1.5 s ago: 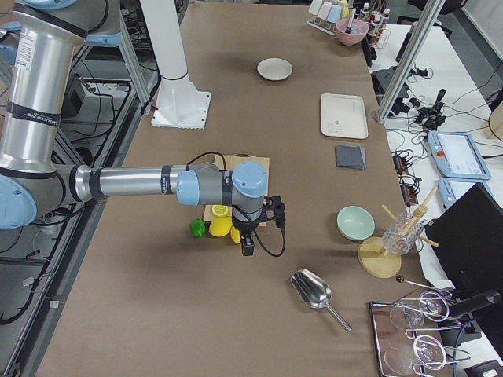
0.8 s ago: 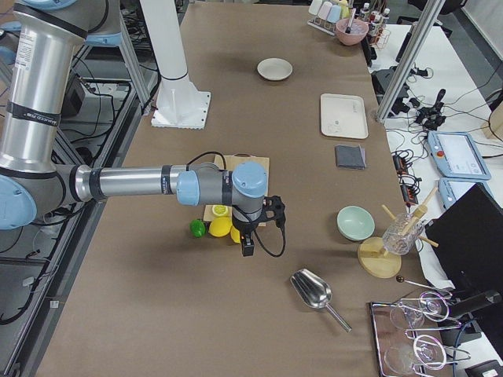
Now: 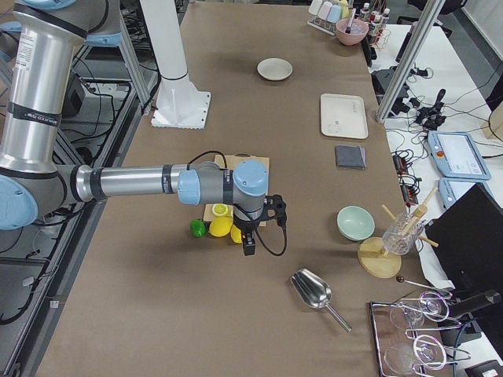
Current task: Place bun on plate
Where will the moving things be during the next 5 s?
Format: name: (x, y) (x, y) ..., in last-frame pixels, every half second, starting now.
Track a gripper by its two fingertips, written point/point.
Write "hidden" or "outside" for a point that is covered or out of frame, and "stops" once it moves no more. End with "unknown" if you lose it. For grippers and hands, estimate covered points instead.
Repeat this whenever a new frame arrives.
robot's left gripper: outside outside outside outside outside (293, 13)/(290, 19) (283, 35)/(281, 40) (280, 51)/(278, 56) (279, 57)/(277, 61) (278, 61)/(277, 62) (279, 62)/(279, 62)
robot's right gripper: (243, 225)/(247, 251) (248, 217)/(253, 242) (268, 200)/(277, 224) (279, 196)/(289, 220) (278, 195)/(286, 220) (282, 180)/(286, 203) (278, 172)/(281, 192) stops

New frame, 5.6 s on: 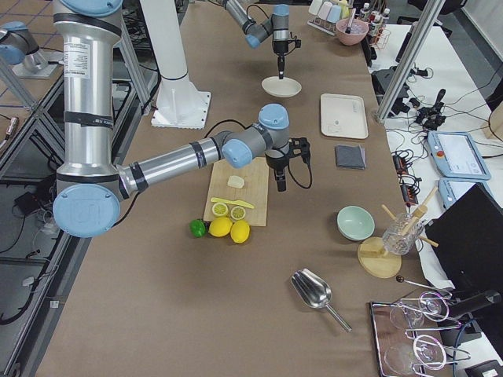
round cream plate: (281, 86) (271, 99) (263, 108) stops
small pale bun: (236, 182) (236, 182) (236, 182) (236, 182) (236, 182) (236, 182) (236, 182) (236, 182) (236, 182) (237, 175) (241, 160)
robot's left gripper: (281, 77)/(281, 78) (270, 92)/(270, 92) (262, 98)/(262, 99) (264, 94)/(264, 97) (281, 65)/(281, 69) (291, 33)/(289, 38) (292, 22)/(290, 27) stops
robot's right gripper: (278, 171)/(281, 191) (278, 170)/(281, 190) (278, 170)/(281, 190) (278, 169)/(281, 189) (275, 156)/(275, 175) (258, 153)/(256, 171) (243, 171)/(240, 189) (238, 174)/(234, 191) (237, 179)/(234, 192) (236, 178)/(235, 186) (241, 165)/(241, 167)

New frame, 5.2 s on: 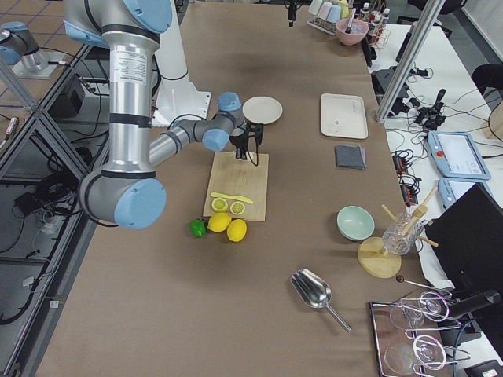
small pale bun: (243, 154) (254, 131) (265, 108) (265, 110) (263, 119) stops
robot's left gripper: (292, 21)/(289, 27) (292, 22)/(289, 27) (291, 22)/(288, 27) (291, 22)/(288, 28) (290, 18)/(288, 24) outside/(287, 2) outside stops
robot's right gripper: (247, 155)/(247, 156) (262, 118)/(262, 120) (268, 102)/(266, 107) (267, 95)/(263, 108) (268, 95)/(264, 107) (272, 99)/(270, 112) (288, 113)/(286, 127) (292, 149)/(295, 167) (274, 208)/(280, 231) (255, 239)/(262, 268) (241, 251)/(243, 282)

